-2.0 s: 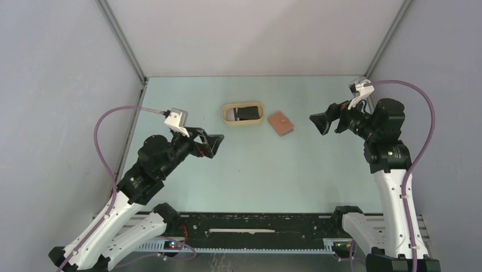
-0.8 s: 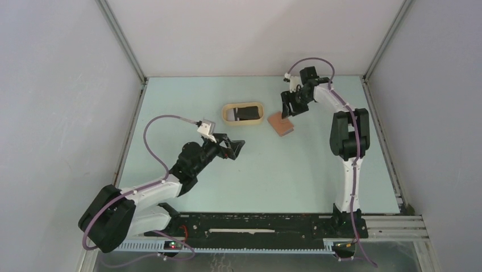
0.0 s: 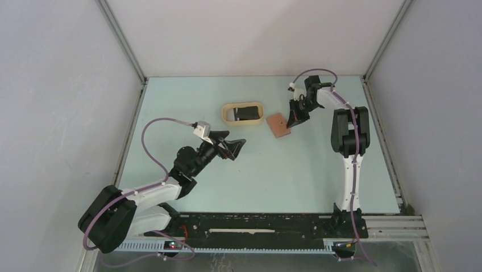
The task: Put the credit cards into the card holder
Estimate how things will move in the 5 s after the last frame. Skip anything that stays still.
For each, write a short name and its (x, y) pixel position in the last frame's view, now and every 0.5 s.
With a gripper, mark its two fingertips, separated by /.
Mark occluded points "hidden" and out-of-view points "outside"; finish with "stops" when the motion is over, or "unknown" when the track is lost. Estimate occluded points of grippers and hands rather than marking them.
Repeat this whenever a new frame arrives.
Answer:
brown leather card holder: (279, 125) (276, 172) (276, 175) (276, 176) (275, 176) (275, 177) (274, 179) stops
robot's left gripper: (229, 132)/(244, 139) (240, 148)/(250, 154) (245, 168)/(255, 171) (249, 169)/(258, 171) (251, 169)/(258, 171) (259, 172)/(261, 173) (267, 165)/(269, 166) (269, 168)/(269, 168) (268, 167)/(268, 167) (268, 167)/(268, 167) (262, 166)/(267, 167)
robot's right gripper: (288, 127)/(288, 127) (285, 171)/(290, 169) (285, 170)/(283, 154) (280, 174)/(276, 164) (278, 173)/(277, 170) (275, 173)/(275, 172) (274, 174)/(274, 174) (276, 179)/(274, 174) (275, 176)/(275, 176) (278, 177)/(278, 177) (284, 177)/(284, 177)

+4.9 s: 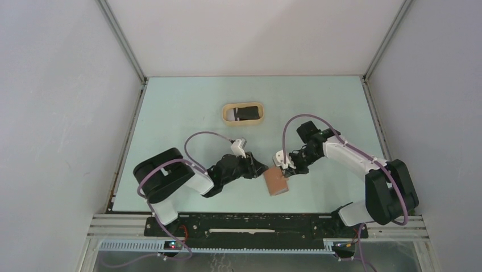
brown leather card holder: (276, 181) (274, 180) (272, 180) (269, 181) (271, 180) (273, 180) (271, 180) (269, 181) (267, 182) (265, 184) (264, 185)
robot's left gripper: (263, 166)/(267, 166) (259, 173)/(271, 176) (252, 175)/(266, 176) (244, 175)/(254, 175) (239, 168)/(250, 169) (246, 156)/(258, 162) (274, 170)/(278, 172) (261, 179)/(267, 181) (261, 182)/(265, 183) (261, 182)/(264, 183) (257, 181)/(271, 184)
robot's right gripper: (285, 176)/(285, 176) (279, 175)/(279, 175) (278, 174)/(278, 174) (281, 173)/(281, 173) (288, 177)/(285, 170) (284, 176)/(283, 173) (281, 166)/(282, 164) (279, 174)/(282, 173) (277, 176)/(280, 175) (273, 174)/(275, 174) (270, 174)/(271, 174)

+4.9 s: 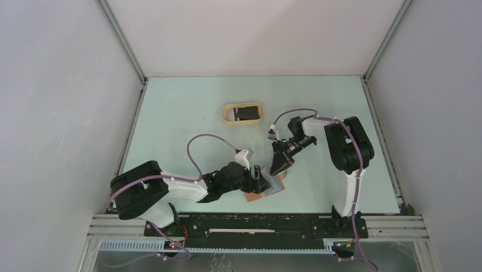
brown leather card holder: (264, 185) (264, 185) (265, 182) (267, 178) (265, 171) (267, 167) stops
robot's left gripper: (257, 182)/(269, 184) (260, 181)/(275, 184) (262, 180)/(271, 181) (261, 177)/(262, 177) (257, 171)/(258, 171) (260, 166)/(260, 166) (261, 166)/(261, 165) (261, 166)/(261, 165) (261, 166)/(261, 165) (263, 166)/(264, 166) (256, 169)/(260, 168)
robot's right gripper: (270, 174)/(272, 174) (266, 174)/(267, 175) (264, 175)/(265, 176) (276, 161)/(277, 160) (281, 164)/(282, 162) (278, 162)/(281, 162) (280, 163)/(285, 164) (280, 159)/(285, 159) (279, 164)/(282, 165) (274, 164)/(277, 165) (268, 161)/(271, 162)

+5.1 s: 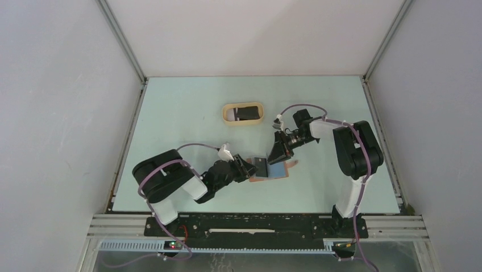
tan oval tray: (242, 113) (242, 113) (242, 113) (242, 113) (242, 113) (242, 113) (242, 113) (242, 113) (255, 118) (277, 125) (288, 128)
black credit card: (248, 113) (248, 113) (248, 113) (248, 113) (248, 113) (248, 113) (248, 113) (248, 113) (260, 118) (282, 125) (293, 128)
robot's left gripper: (255, 168)/(259, 167) (246, 167)/(249, 166) (250, 167)/(252, 167) (262, 166)/(262, 166) (259, 160)/(259, 160) (222, 127)/(240, 130) (215, 102)/(231, 99) (218, 110)/(225, 107) (221, 109)/(227, 107) (227, 114)/(233, 114) (235, 122)/(242, 125)
robot's right gripper: (267, 162)/(269, 163) (263, 165)/(265, 166) (266, 163)/(268, 163) (263, 165)/(264, 165) (281, 135)/(282, 134) (275, 129)/(281, 116) (249, 103)/(256, 96) (255, 108)/(256, 107) (260, 121)/(261, 121) (291, 130)/(293, 129) (292, 121)/(298, 115)

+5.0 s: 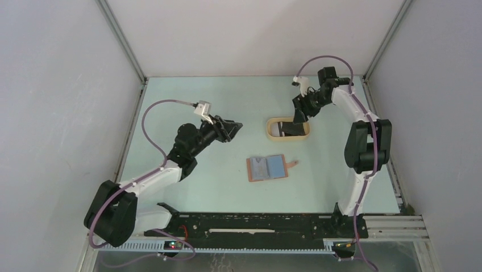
tan oval tray: (288, 128) (288, 128) (288, 128) (288, 128) (289, 128) (293, 126) (296, 125) stops
black credit card: (293, 128) (293, 128) (293, 128) (293, 128) (296, 128) (302, 125) (305, 124) (305, 123) (305, 123) (304, 119) (295, 124)
robot's left gripper: (234, 122)/(241, 124) (233, 125)/(245, 130) (232, 126)/(244, 131) (232, 126)/(244, 131) (232, 126)/(244, 131) (232, 126)/(244, 131) (232, 126)/(244, 131) (232, 126)/(244, 131) (232, 125)/(244, 131) (229, 126)/(245, 134) (241, 133)/(252, 148)
robot's right gripper: (294, 123)/(300, 117) (275, 123)/(282, 114) (280, 129)/(290, 121) (280, 133)/(291, 123) (286, 131)/(294, 124) (296, 129)/(303, 123) (300, 125)/(307, 120) (308, 120)/(313, 116) (313, 118)/(313, 118) (314, 110)/(314, 110) (298, 119)/(298, 119)

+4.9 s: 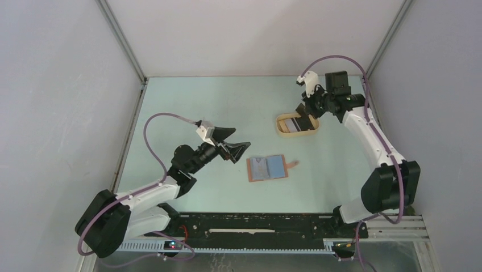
black credit card: (303, 111) (275, 160) (274, 170) (273, 171) (268, 171) (269, 169) (271, 167) (278, 163) (275, 162) stops
robot's left gripper: (236, 129)/(249, 142) (252, 147)/(259, 170) (265, 169)/(268, 184) (272, 176)/(272, 176) (266, 176)/(266, 176) (268, 172)/(268, 172) (272, 172)/(272, 172) (260, 161)/(262, 162) (256, 166)/(256, 166) stops
robot's right gripper: (306, 110)/(306, 110) (281, 157)/(281, 157) (279, 169)/(279, 169) (277, 170)/(277, 170) (284, 170)/(282, 149) (278, 168)/(277, 156) (272, 161)/(272, 161) (282, 156)/(282, 156) (275, 154)/(275, 154) stops

